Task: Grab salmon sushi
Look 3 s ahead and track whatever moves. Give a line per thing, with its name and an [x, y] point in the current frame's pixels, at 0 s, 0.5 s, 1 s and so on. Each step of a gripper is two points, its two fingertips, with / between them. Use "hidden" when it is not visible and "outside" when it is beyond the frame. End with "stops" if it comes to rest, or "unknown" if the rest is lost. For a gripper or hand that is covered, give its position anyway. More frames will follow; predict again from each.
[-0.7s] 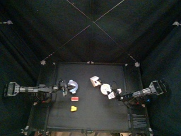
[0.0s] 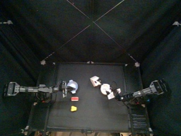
robot's left gripper: [75, 91]/[75, 92] [75, 94]/[74, 99] [73, 97]/[72, 103] [76, 98]/[75, 104] [78, 97]/[77, 103] stops

